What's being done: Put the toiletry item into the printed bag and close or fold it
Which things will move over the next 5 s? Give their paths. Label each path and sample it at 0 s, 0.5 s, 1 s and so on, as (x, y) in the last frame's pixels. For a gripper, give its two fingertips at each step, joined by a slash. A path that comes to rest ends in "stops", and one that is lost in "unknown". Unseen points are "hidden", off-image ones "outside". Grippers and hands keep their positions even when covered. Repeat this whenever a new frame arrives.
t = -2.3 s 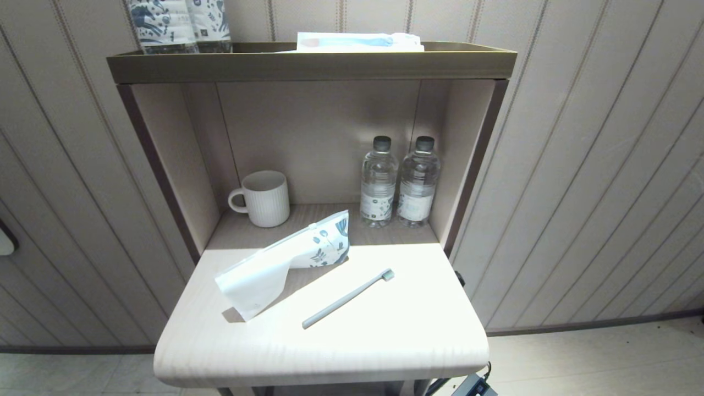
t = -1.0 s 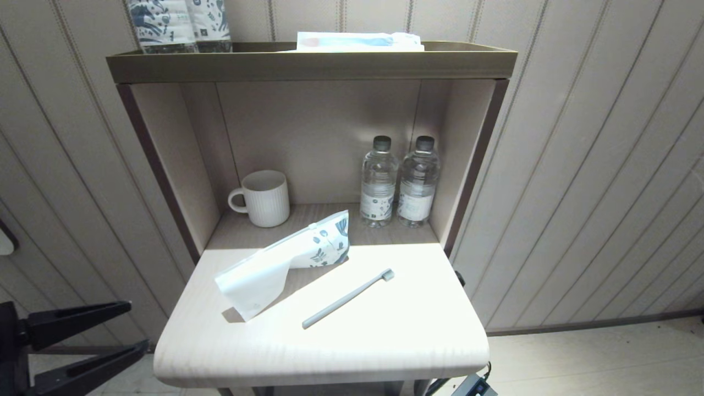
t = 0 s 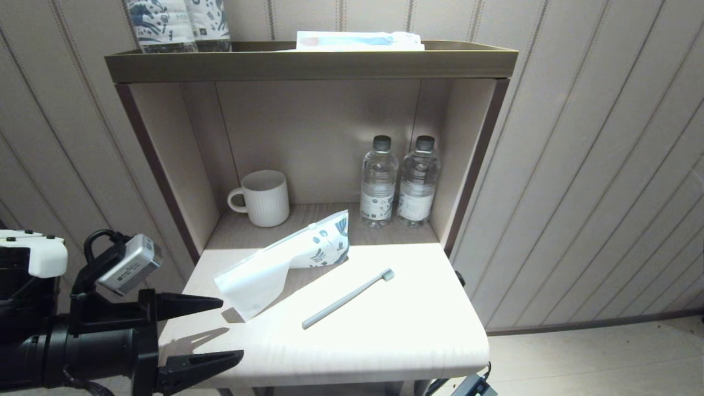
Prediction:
white pouch with blue print: (284, 261) (283, 255) (282, 254) (282, 254) (282, 254) (282, 254) (282, 254) (282, 254) (282, 254) (278, 253) (273, 252)
robot's left gripper: (221, 304)/(242, 353) (241, 283)/(264, 327) (232, 294)/(255, 348) (203, 308)/(228, 365) (199, 305)/(224, 363) (199, 286)/(229, 335) (197, 276)/(232, 314) (194, 275)/(229, 311) (194, 275)/(229, 311) (195, 279)/(230, 315) (195, 286)/(230, 323)
robot's right gripper: outside outside outside outside outside (604, 175)/(606, 174) (426, 218)/(428, 218) (381, 235)/(392, 231) (350, 253)/(372, 240) (329, 242)/(355, 226) (318, 254)/(345, 234)

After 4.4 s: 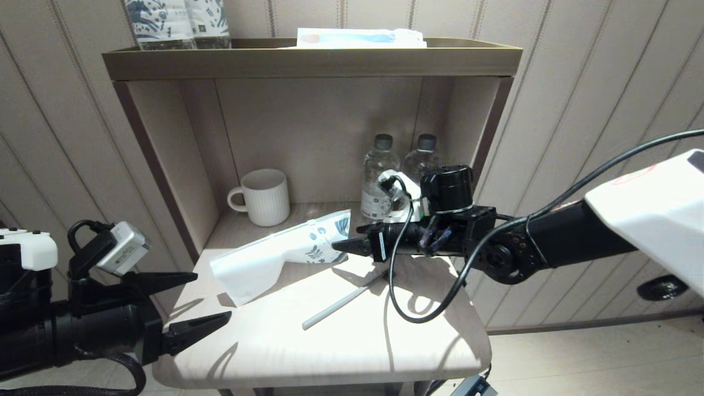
white pouch with blue print: (279, 253) (274, 251) (266, 256) (265, 263) (263, 261) (265, 260) (265, 259) (262, 258) stops
robot's left gripper: (195, 278)/(230, 314) (196, 283)/(230, 320) (195, 285)/(230, 322) (195, 287)/(229, 325) (199, 289)/(231, 327) (210, 283)/(238, 321) (212, 272)/(241, 307) (209, 259)/(239, 292) (208, 259)/(238, 292) (208, 261)/(239, 293) (189, 256)/(222, 283)
robot's right gripper: (333, 244)/(358, 228) (319, 249)/(346, 231) (309, 265)/(337, 239) (316, 289)/(343, 253) (319, 273)/(345, 242) (337, 269)/(364, 239) (373, 284)/(398, 253) (336, 232)/(364, 205) (315, 243)/(342, 215) (305, 259)/(331, 227) (306, 257)/(332, 223)

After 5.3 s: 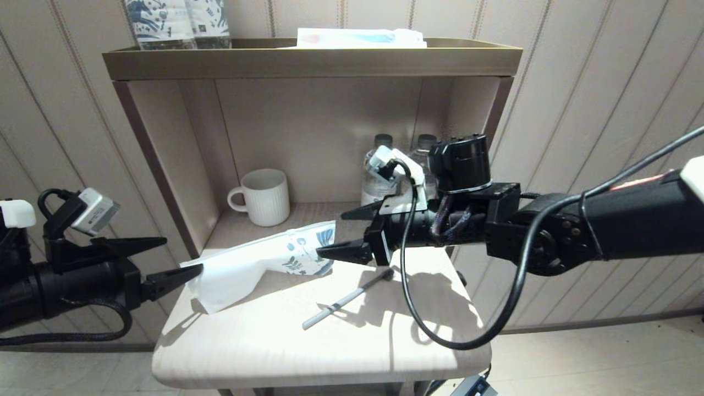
white pouch with blue print: (257, 263) (259, 259) (260, 259) (261, 260) (262, 261) (263, 262) (263, 262) (263, 262) (265, 261) (266, 259) (299, 274)
robot's left gripper: (165, 242)/(202, 267) (166, 243)/(203, 267) (165, 234)/(203, 258) (163, 231)/(201, 256) (164, 232)/(202, 256) (166, 233)/(203, 258) (167, 233)/(204, 258) (168, 234)/(205, 259) (168, 234)/(205, 259) (175, 230)/(211, 256) (179, 184)/(215, 207)
robot's right gripper: (317, 251)/(343, 215) (320, 247)/(346, 209) (317, 254)/(341, 218) (310, 258)/(333, 224) (306, 268)/(328, 234) (301, 277)/(323, 241) (296, 280)/(318, 243) (292, 281)/(314, 244) (301, 267)/(308, 256) (303, 262)/(304, 261) (342, 275)/(343, 273)

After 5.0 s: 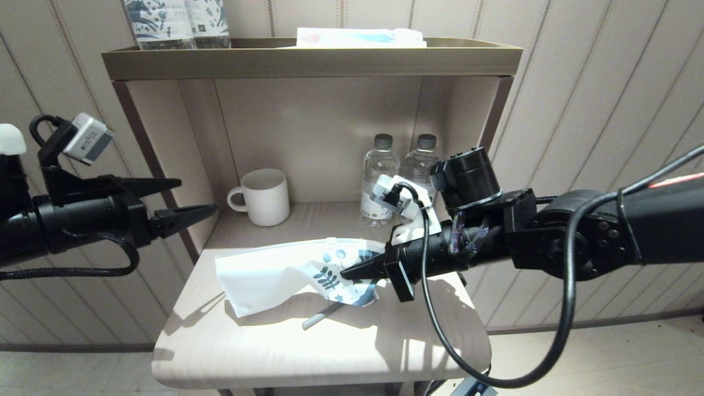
white pouch with blue print: (299, 274) (315, 288) (309, 265) (300, 256) (295, 256) (289, 256) (287, 251) (286, 251) (287, 248) (292, 245) (295, 246)
robot's left gripper: (179, 184)/(215, 207) (223, 147)/(249, 175) (300, 168)/(314, 200) (315, 177)/(326, 213) (315, 178)/(326, 215) (316, 180)/(326, 218) (316, 182)/(326, 223) (316, 183)/(326, 224) (317, 185)/(326, 225) (319, 199)/(322, 214) (321, 206)/(321, 208)
robot's right gripper: (342, 275)/(343, 273) (362, 284)/(363, 282) (360, 243)/(360, 241) (350, 266)/(350, 263) (346, 256)/(347, 254) (342, 250)/(343, 248) (341, 246)/(342, 244) stops

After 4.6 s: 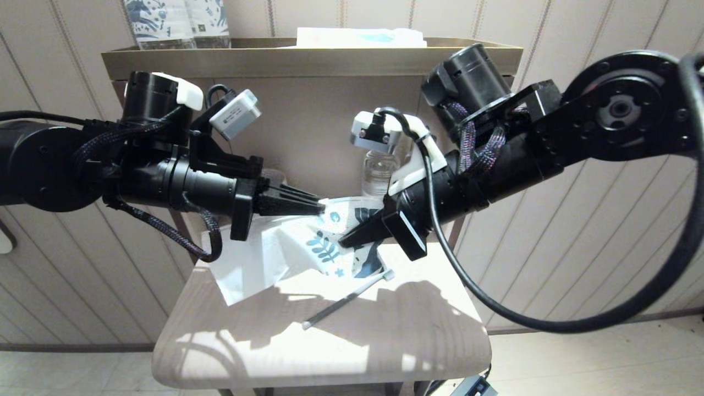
white pouch with blue print: (293, 244) (295, 246) (298, 248) (301, 250) (308, 248) (323, 242) (342, 235) (362, 227) (383, 219) (396, 210) (401, 203)
robot's right gripper: (340, 242)/(341, 240) (338, 245)/(339, 243) (348, 245)/(349, 243) (359, 241)/(360, 239) (364, 236)/(365, 234) (374, 230)/(374, 228) (391, 219)/(392, 218) (412, 211)/(412, 210) (428, 204)/(428, 203) (442, 194)/(442, 193) (449, 189)/(449, 188)

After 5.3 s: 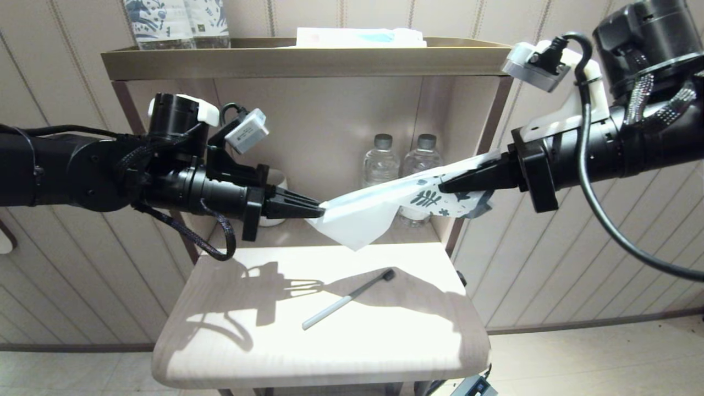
white pouch with blue print: (400, 198) (400, 203) (400, 207) (400, 208) (400, 204) (398, 205) (394, 207) (389, 206) (385, 205) (377, 208) (368, 213)
robot's left gripper: (316, 208)/(316, 210) (316, 208)/(316, 209) (316, 209)/(316, 211) (316, 210)/(316, 211) (314, 204)/(317, 218) (314, 198)/(319, 228) (316, 199)/(322, 236) (319, 201)/(325, 240) (321, 214)/(324, 232) (322, 222)/(323, 223) (323, 224)/(323, 225)
robot's right gripper: (446, 184)/(447, 183) (445, 190)/(446, 188) (444, 196)/(445, 195) (442, 198)/(443, 197) (443, 200)/(444, 199) (444, 202)/(444, 201) (437, 203)/(437, 202) (427, 208)/(427, 206) (425, 208)/(425, 207) (421, 212)/(422, 211) (391, 228)/(391, 227)

